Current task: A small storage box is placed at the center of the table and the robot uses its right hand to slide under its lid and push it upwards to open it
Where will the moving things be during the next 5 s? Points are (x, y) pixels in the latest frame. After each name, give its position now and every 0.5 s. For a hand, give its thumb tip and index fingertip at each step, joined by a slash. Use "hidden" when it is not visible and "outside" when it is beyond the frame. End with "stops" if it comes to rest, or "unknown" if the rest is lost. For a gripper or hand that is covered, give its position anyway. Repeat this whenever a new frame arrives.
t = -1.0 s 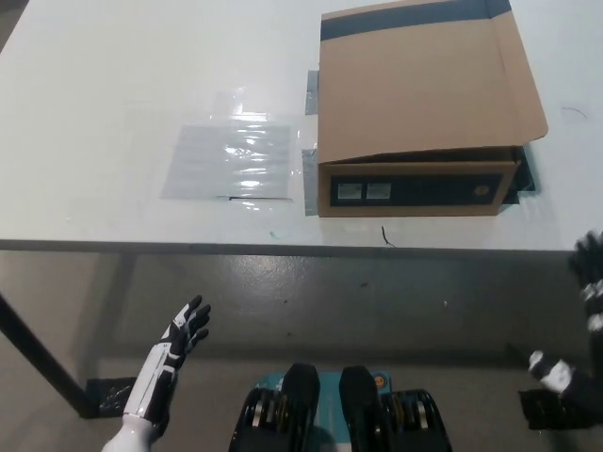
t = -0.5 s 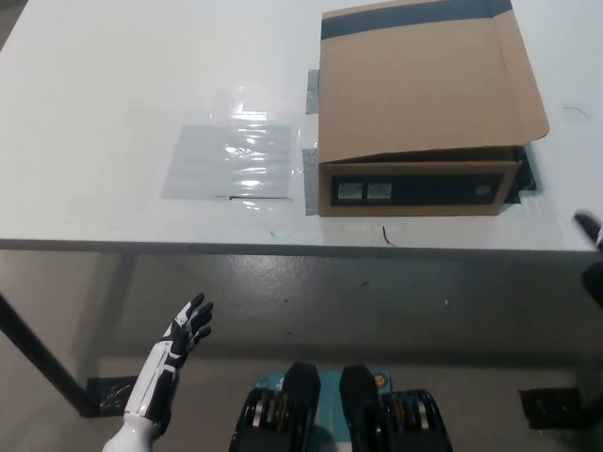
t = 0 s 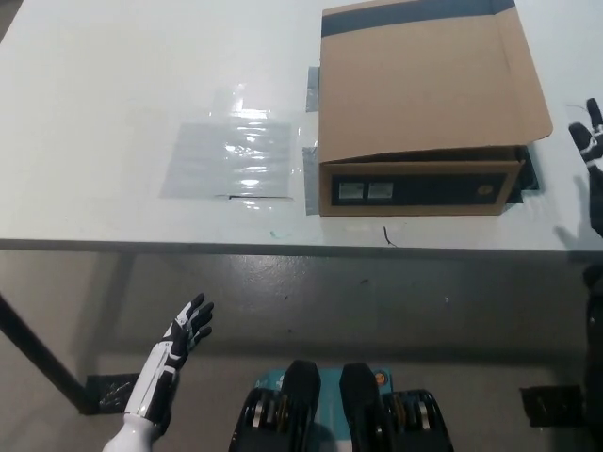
brown cardboard box lid: (427, 83) (427, 83) (427, 83) (422, 72) (422, 56) (412, 49) (367, 42) (215, 68) (222, 103) (209, 66) (209, 68)
left robot hand: (203, 295)/(213, 304) (204, 295)/(213, 304) (204, 294)/(214, 304) (206, 294)/(215, 303) (206, 295)/(216, 304) (207, 293)/(217, 302) (208, 289)/(218, 299) (213, 289)/(222, 299) (216, 284)/(225, 294) (218, 285)/(226, 296) (218, 290)/(227, 300)
right robot hand: (574, 125)/(601, 93) (554, 105)/(599, 71) (536, 100)/(588, 68) (532, 82)/(582, 50) (515, 62)/(562, 28) (455, 66)/(504, 41) (351, 64)/(408, 37) (227, 124)/(278, 53) (178, 195)/(212, 107) (178, 156)/(210, 53) (305, 45)/(363, 15)

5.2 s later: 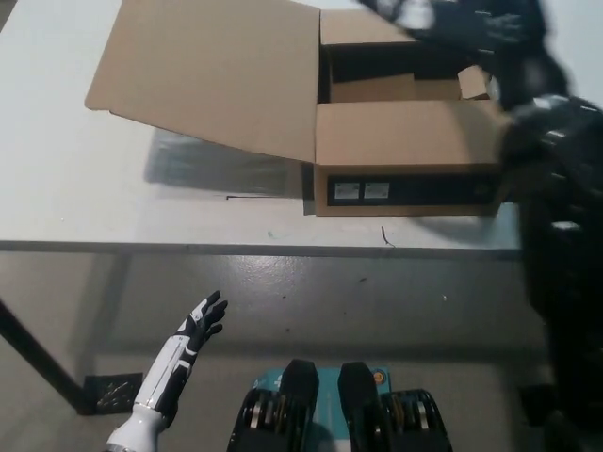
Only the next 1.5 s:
right robot hand: (356, 0)/(424, 0) (529, 277)/(598, 144) (499, 414)/(575, 299) (468, 424)/(536, 328)

